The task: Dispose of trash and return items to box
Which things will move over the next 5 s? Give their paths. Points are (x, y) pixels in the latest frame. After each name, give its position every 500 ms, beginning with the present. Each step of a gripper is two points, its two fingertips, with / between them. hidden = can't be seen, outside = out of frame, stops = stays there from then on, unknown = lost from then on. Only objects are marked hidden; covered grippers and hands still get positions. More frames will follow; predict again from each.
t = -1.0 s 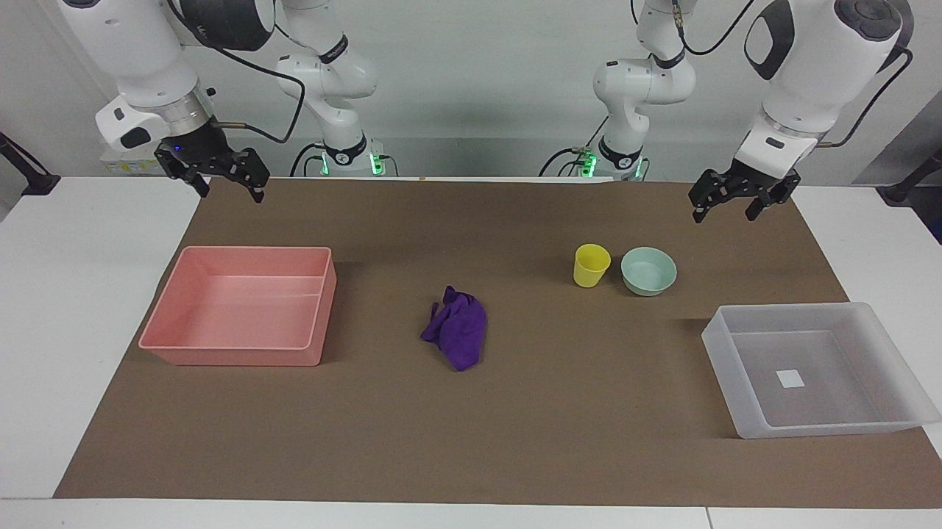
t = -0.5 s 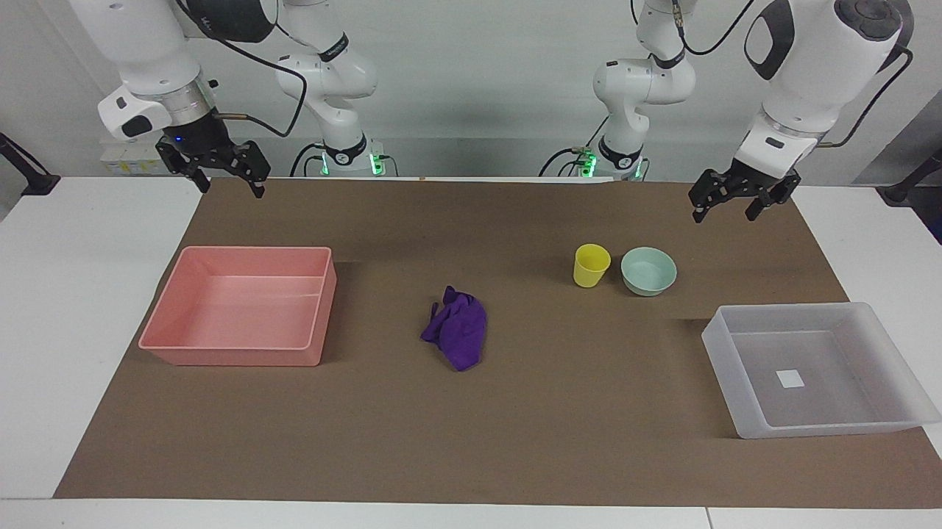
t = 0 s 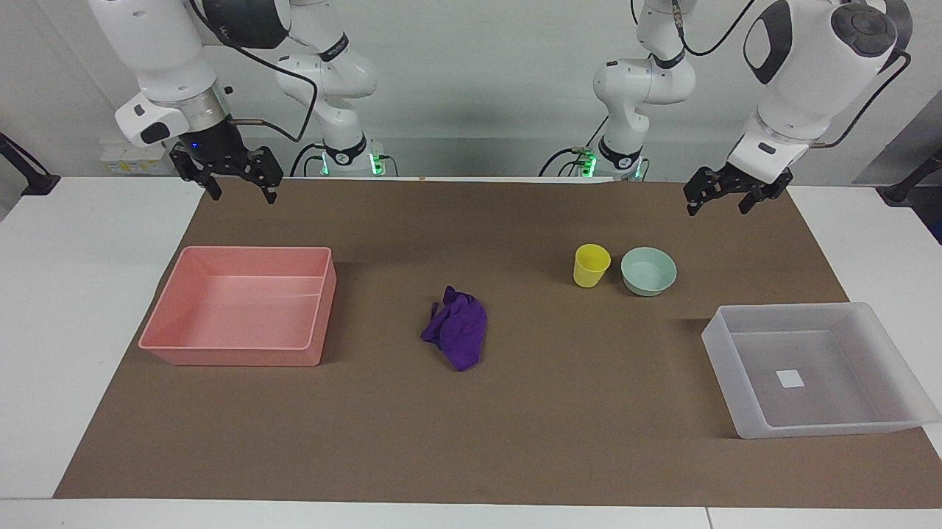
purple cloth: (456, 328) (456, 328) (456, 328) (456, 328) (454, 330) (449, 332) (426, 312) (371, 273) (289, 251) (242, 263) (244, 295)
pale green bowl: (648, 270) (648, 270) (648, 270) (649, 268) (685, 272) (774, 292) (798, 349) (796, 372) stops
robot's left gripper: (694, 212)/(741, 210) (686, 235)/(729, 232) (650, 265)/(687, 264) (662, 269)/(672, 268) (696, 255)/(697, 255) (801, 273)/(802, 273) (826, 353)/(828, 352) (816, 359)/(819, 358) (812, 361)/(844, 350) (727, 284)/(770, 279) (635, 241)/(675, 242)
robot's right gripper: (220, 197)/(271, 200) (304, 233)/(354, 233) (387, 296)/(433, 294) (437, 324)/(479, 319) (435, 327)/(473, 322) (444, 326)/(457, 325) (430, 300)/(433, 300) (382, 260)/(385, 260) (290, 231)/(294, 232) (223, 252)/(226, 253) (245, 291)/(247, 292)

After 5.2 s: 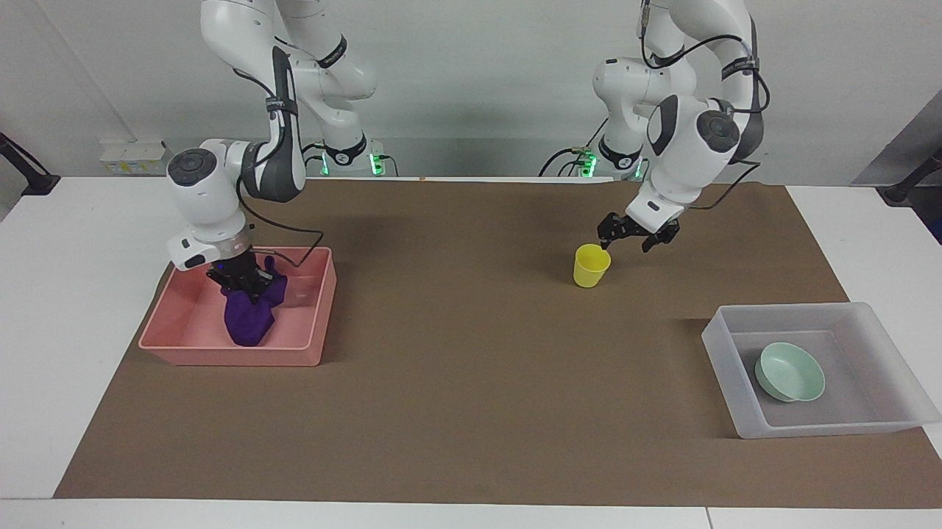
yellow cup: (592, 264) (592, 264) (603, 264) (710, 289) (789, 325) (804, 357) (801, 368) stops
robot's left gripper: (605, 248)/(643, 251) (599, 266)/(617, 267) (616, 266)/(618, 266) (737, 267)/(738, 267) (814, 327)/(815, 326) (816, 352)/(817, 351) (811, 362)/(831, 350) (820, 321)/(854, 307) (746, 253)/(794, 248) (722, 236)/(771, 235) (721, 224)/(772, 224)
robot's right gripper: (250, 301)/(254, 302) (241, 303)/(277, 307) (249, 287)/(295, 293) (229, 230)/(279, 237) (213, 179)/(266, 185) stops

